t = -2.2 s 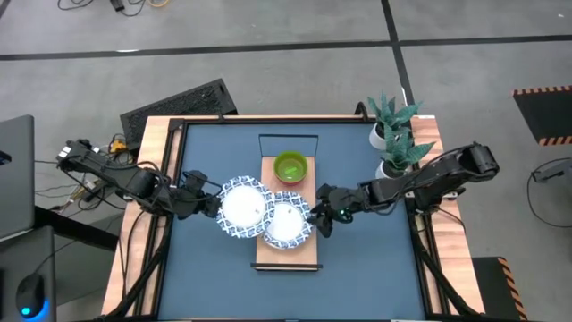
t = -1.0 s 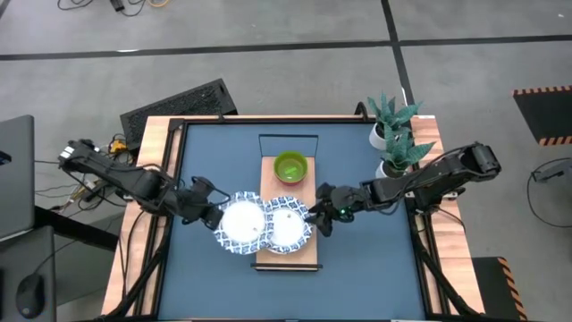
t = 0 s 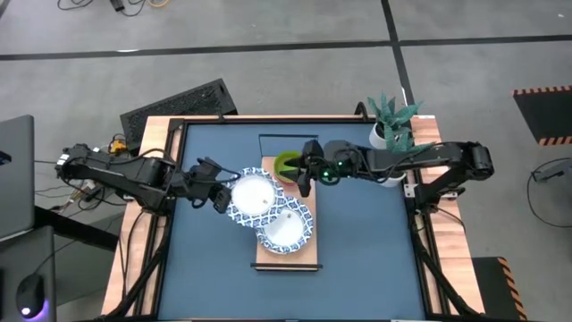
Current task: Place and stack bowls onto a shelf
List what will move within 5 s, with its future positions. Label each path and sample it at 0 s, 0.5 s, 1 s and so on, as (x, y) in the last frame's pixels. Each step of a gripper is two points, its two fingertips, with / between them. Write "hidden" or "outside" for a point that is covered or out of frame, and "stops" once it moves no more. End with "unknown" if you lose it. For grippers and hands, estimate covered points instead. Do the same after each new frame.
blue-patterned white plate: (254, 197) (257, 191) (267, 201) (276, 212) (283, 219) (285, 221) (285, 226) (284, 230) stops
robot's left gripper: (232, 190)/(232, 190) (236, 184)/(236, 184) (240, 186)/(240, 186) (236, 182)/(240, 188) (224, 173)/(230, 182) (223, 171)/(229, 180) (223, 170)/(230, 179) (223, 169)/(230, 178) (223, 169)/(229, 178) (218, 163)/(223, 170) (193, 153)/(190, 166)
robot's right gripper: (280, 174)/(284, 164) (277, 178)/(281, 168) (277, 177)/(279, 172) (280, 179)/(280, 179) (297, 206)/(297, 206) (299, 201)/(300, 201) (298, 209)/(299, 208) (294, 212)/(298, 208) (298, 200)/(302, 193) (340, 174)/(338, 163) (403, 153)/(399, 139)

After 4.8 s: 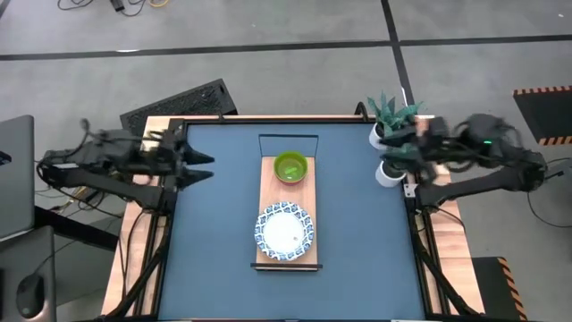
robot's left gripper: (215, 160)/(213, 173) (187, 160)/(182, 172) (195, 178)/(190, 189) (212, 189)/(207, 200) (224, 196)/(220, 207) stops
robot's right gripper: (379, 157)/(375, 143) (406, 164)/(400, 152) (383, 183)/(377, 171) (371, 197)/(366, 185) (368, 201)/(363, 188) (362, 206)/(358, 194) stops

